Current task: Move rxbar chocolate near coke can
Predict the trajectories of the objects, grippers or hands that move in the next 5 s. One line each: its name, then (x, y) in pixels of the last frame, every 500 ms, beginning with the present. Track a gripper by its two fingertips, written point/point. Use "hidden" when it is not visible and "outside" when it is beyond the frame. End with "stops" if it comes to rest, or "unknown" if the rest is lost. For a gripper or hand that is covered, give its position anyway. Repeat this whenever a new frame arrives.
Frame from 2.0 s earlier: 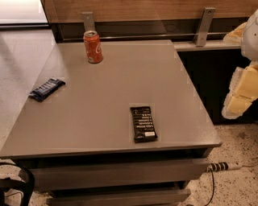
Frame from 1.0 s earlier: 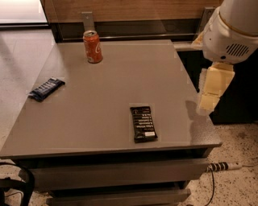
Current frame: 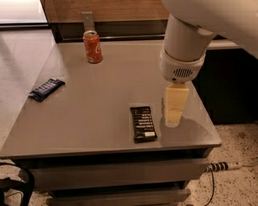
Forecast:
robot gripper with yellow fingers: (171, 125)/(166, 68) (165, 131)/(160, 76) (156, 137)/(153, 84) (152, 140)/(149, 89) (149, 146)/(146, 96) (149, 146)/(146, 96) (149, 146)/(146, 96) (149, 146)/(146, 97) (148, 148)/(145, 99) (147, 149)/(144, 101) (146, 149)/(143, 102)

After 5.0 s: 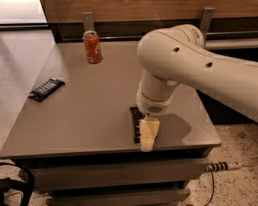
black rxbar chocolate bar: (144, 124) (144, 126) (148, 117) (153, 103) (159, 89) (157, 69) (155, 50) (147, 47) (139, 44) (130, 43) (120, 44)
robot gripper with yellow fingers: (146, 149)/(143, 102) (145, 141)/(143, 110) (148, 129)/(146, 103) (154, 115)/(151, 89) (160, 101)/(156, 75) (157, 82)/(152, 56) (154, 63)/(149, 37) (145, 59)/(142, 35) (135, 55)/(135, 33) (126, 53)/(127, 33) (115, 52)/(119, 35)

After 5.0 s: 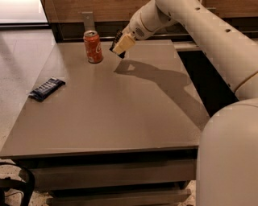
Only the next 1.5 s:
black rxbar chocolate bar: (120, 44) (119, 47) (117, 49) (118, 47)
robot gripper with yellow fingers: (115, 52)/(119, 35) (114, 55)/(118, 38) stops

